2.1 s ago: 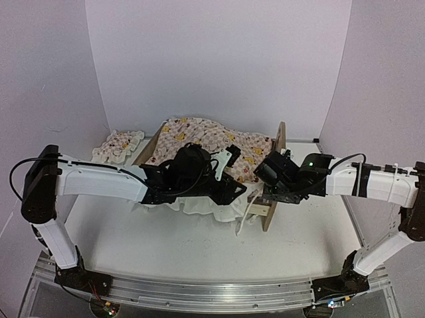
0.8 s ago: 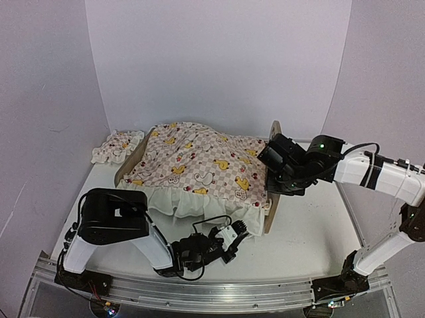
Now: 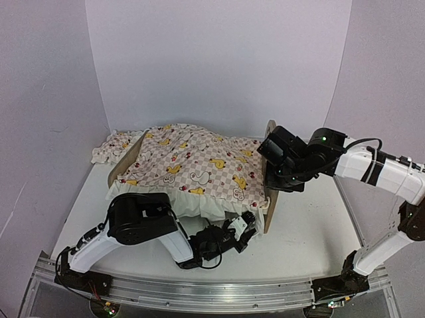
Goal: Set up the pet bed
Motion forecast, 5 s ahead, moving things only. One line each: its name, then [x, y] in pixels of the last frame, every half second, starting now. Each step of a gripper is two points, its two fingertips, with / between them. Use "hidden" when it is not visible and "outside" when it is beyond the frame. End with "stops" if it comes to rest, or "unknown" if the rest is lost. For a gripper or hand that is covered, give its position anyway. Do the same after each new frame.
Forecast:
wooden pet bed frame: [198, 174] [198, 173] [195, 167] [192, 165] [192, 165] [192, 165] [192, 165] [189, 171] stops
duck-print ruffled mattress: [194, 177] [194, 177] [192, 172] [186, 168] [186, 168] [185, 168] [185, 168] [182, 169] stops
robot's left gripper: [252, 220]/[258, 227] [250, 233]/[250, 233] [241, 248]/[241, 248] [229, 242]/[229, 242] [228, 238]/[228, 238] [229, 240]/[229, 240] [229, 239]/[229, 239] [230, 242]/[230, 242] [228, 237]/[228, 238] stops
robot's right gripper: [270, 180]/[275, 181] [270, 179]/[275, 180] [261, 181]/[265, 182] [248, 174]/[270, 173] [238, 225]/[260, 221] [238, 223]/[256, 225] [243, 217]/[244, 218] [224, 181]/[225, 181] [224, 179]/[225, 179] [218, 190]/[225, 189] [215, 187]/[235, 183]

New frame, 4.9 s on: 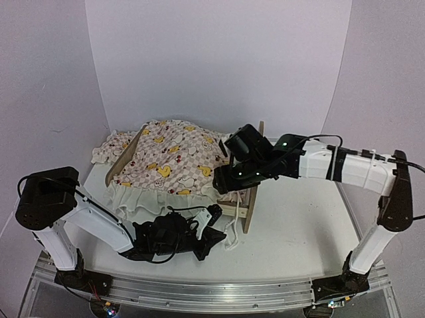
robot's left gripper: [225, 236]/[225, 236] [225, 236]/[225, 236] [218, 235]/[218, 235] [215, 237]/[215, 237] [218, 242]/[218, 242] [219, 243]/[219, 243] [219, 236]/[219, 236] [215, 229]/[215, 229] [214, 229]/[215, 229] [213, 229]/[213, 229] [216, 234]/[216, 234]
robot's right gripper: [213, 186]/[232, 182] [241, 228]/[260, 224] [227, 244]/[245, 242] [225, 244]/[238, 243] [230, 224]/[230, 224] [214, 215]/[223, 213] [225, 227]/[240, 223] [223, 243]/[235, 240] [208, 240]/[224, 236] [221, 237]/[221, 237] [243, 233]/[244, 233]

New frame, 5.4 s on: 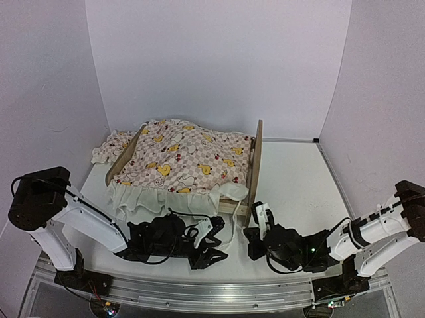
robot's left gripper: [221, 243]/[227, 256] [232, 219]/[237, 223] [233, 213]/[239, 217] [235, 210]/[235, 210] [235, 212]/[235, 212] [234, 213]/[235, 213] [212, 206]/[222, 221] [213, 208]/[214, 210] [219, 205]/[221, 208] [225, 201]/[227, 209] [228, 204]/[229, 207]
robot's right gripper: [245, 231]/[245, 231] [243, 229]/[243, 229] [245, 229]/[245, 228] [247, 221]/[247, 221] [240, 212]/[240, 212] [231, 205]/[231, 205] stops

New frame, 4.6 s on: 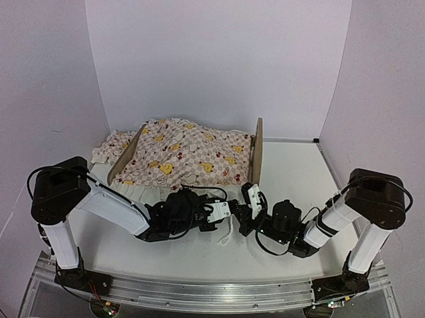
robot's left gripper: [225, 201]/[228, 209] [228, 204]/[229, 206] [227, 204]/[227, 205] [228, 201]/[229, 201] [228, 197]/[228, 198] [242, 157]/[242, 157] [238, 141]/[239, 141] [223, 156]/[223, 156] [201, 230]/[213, 258] [141, 142]/[166, 144] [100, 141]/[126, 135]
robot's right gripper: [229, 205]/[229, 205] [230, 203]/[230, 203] [227, 207]/[238, 202] [226, 237]/[241, 233] [227, 223]/[228, 223] [245, 226]/[246, 226] [248, 222]/[248, 222] [248, 223]/[249, 223] [253, 219]/[271, 217] [245, 158]/[274, 159] [259, 154]/[271, 154]

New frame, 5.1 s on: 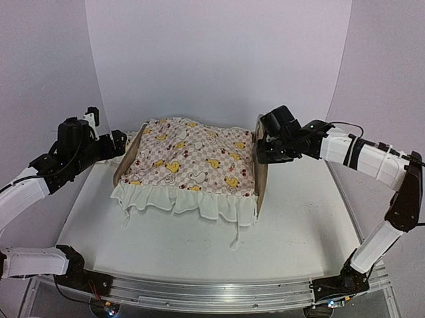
wooden pet bed frame: [195, 166] [206, 170] [216, 174] [222, 177] [225, 179] [228, 181] [233, 184] [235, 185] [234, 184] [229, 178] [230, 177]
duck-print ruffled mattress: [190, 168] [200, 172] [210, 176] [217, 178] [224, 180] [230, 181] [235, 184] [236, 184] [235, 183] [233, 176] [234, 176]
robot's left gripper: [100, 143]/[125, 137] [116, 148]/[140, 144] [133, 113]/[154, 108] [154, 142]/[164, 141] [153, 161]/[161, 160] [168, 207]/[178, 205] [132, 176]/[155, 172] [148, 126]/[167, 125] [165, 132]/[175, 132] [151, 163]/[163, 164] [141, 179]/[157, 181]
robot's right gripper: [261, 154]/[269, 154] [292, 146]/[294, 145] [296, 120]/[320, 122] [283, 190]/[307, 198] [279, 188]/[296, 196] [273, 154]/[291, 157] [291, 142]/[315, 140] [312, 183]/[333, 195] [292, 186]/[310, 200] [284, 155]/[304, 160] [276, 148]/[303, 143]

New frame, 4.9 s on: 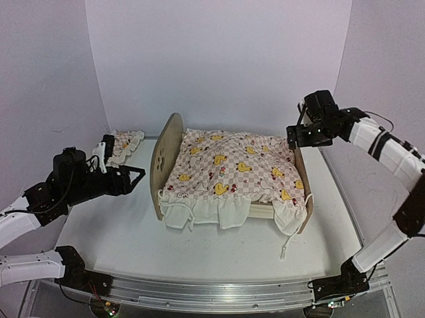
wooden pet bed frame: [230, 177] [230, 177] [230, 177] [230, 177] [230, 177] [230, 177] [230, 177] [230, 177] [215, 175] [208, 174] [207, 174]
duck-print ruffled mattress: [234, 176] [234, 176] [234, 176] [235, 175] [238, 172] [238, 173] [237, 178] [237, 180] [220, 177] [213, 176] [212, 177]
robot's left gripper: [130, 174]/[145, 173] [212, 213]/[232, 231] [222, 213]/[237, 225] [215, 201]/[215, 201] [211, 201]/[211, 201] [207, 196]/[207, 196] [192, 206]/[207, 219] [238, 189]/[259, 211] [257, 209]/[273, 233] [261, 219]/[271, 244] [254, 206]/[261, 214]
robot's right gripper: [288, 141]/[314, 139] [254, 220]/[279, 208] [269, 226]/[291, 219] [274, 219]/[285, 217] [291, 201]/[291, 201] [303, 200]/[304, 200] [296, 208]/[313, 207] [300, 199]/[320, 202] [282, 203]/[298, 204] [279, 186]/[300, 190] [285, 190]/[304, 193]

